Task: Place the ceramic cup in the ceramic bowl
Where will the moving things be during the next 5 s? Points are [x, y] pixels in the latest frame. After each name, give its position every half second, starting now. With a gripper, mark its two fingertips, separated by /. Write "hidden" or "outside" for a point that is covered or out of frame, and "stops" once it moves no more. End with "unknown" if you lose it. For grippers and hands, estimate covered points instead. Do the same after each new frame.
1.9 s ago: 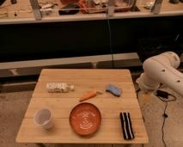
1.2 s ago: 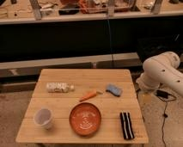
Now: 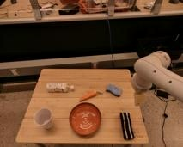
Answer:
robot's right gripper: [136, 105]/[129, 84] [132, 104]/[124, 84] [123, 103]/[114, 83] [115, 102]/[105, 82] [107, 102]/[95, 83] [98, 106]/[86, 87] [93, 107]/[80, 88] [89, 106]/[75, 88] [85, 106]/[70, 89] [80, 106]/[64, 90] [75, 107]/[59, 92]

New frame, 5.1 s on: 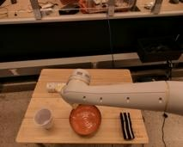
white cup: [44, 119] [44, 119] [44, 119] [44, 119] [44, 119] [44, 119] [44, 119] [44, 119] [44, 118] [45, 116] [45, 113]
robot's right gripper: [73, 108]/[57, 93] [71, 109]/[54, 95] [66, 112]/[48, 99] [63, 116]/[46, 104] [62, 120]/[44, 109] [62, 120]/[43, 111] [61, 120]/[42, 111] [61, 119]/[42, 112] [61, 119]/[42, 112] [57, 117]/[45, 113] [54, 115]/[49, 113]

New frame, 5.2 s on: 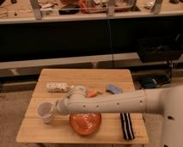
white cup: [45, 112] [49, 109] [53, 109] [58, 108] [64, 108] [68, 107] [71, 105] [73, 104] [76, 103] [80, 104] [84, 104]
robot's right gripper: [54, 114]/[52, 114] [57, 113]/[56, 112] [61, 113]/[60, 112] [65, 113]/[64, 112] [71, 112]/[70, 112] [77, 111]/[76, 110] [79, 110]/[78, 109] [80, 109]/[79, 108] [84, 108]/[83, 107] [88, 108]/[87, 107] [91, 108]/[90, 107]

